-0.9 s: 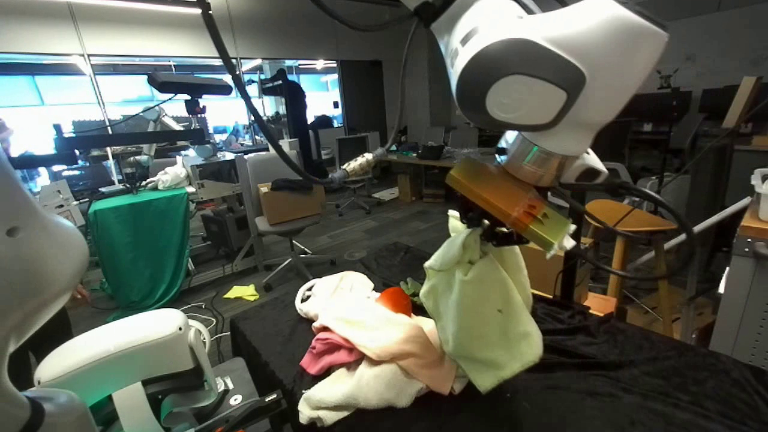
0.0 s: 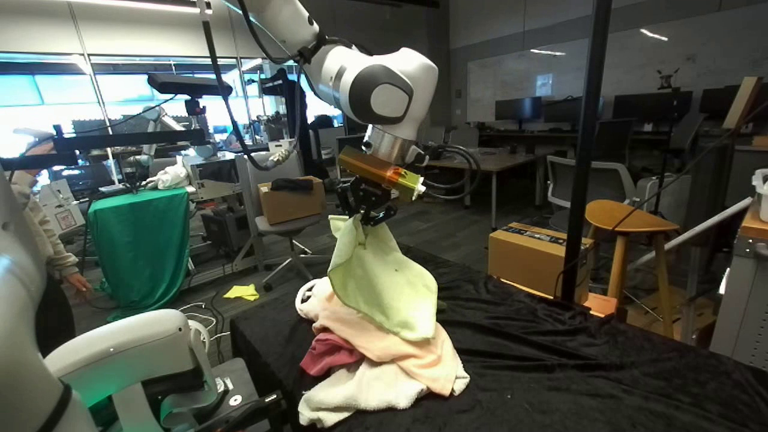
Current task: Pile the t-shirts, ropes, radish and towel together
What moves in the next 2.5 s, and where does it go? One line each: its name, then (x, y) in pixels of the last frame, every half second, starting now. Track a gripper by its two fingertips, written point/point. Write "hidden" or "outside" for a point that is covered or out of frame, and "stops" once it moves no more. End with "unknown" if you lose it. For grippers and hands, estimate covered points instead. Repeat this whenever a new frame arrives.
light green towel: (380, 282) (380, 293) (384, 301) stops
gripper: (356, 238)/(353, 237) (382, 244)/(362, 237) (422, 253)/(384, 237) (417, 246)/(377, 223) (389, 258)/(349, 228) (418, 298)/(366, 271)

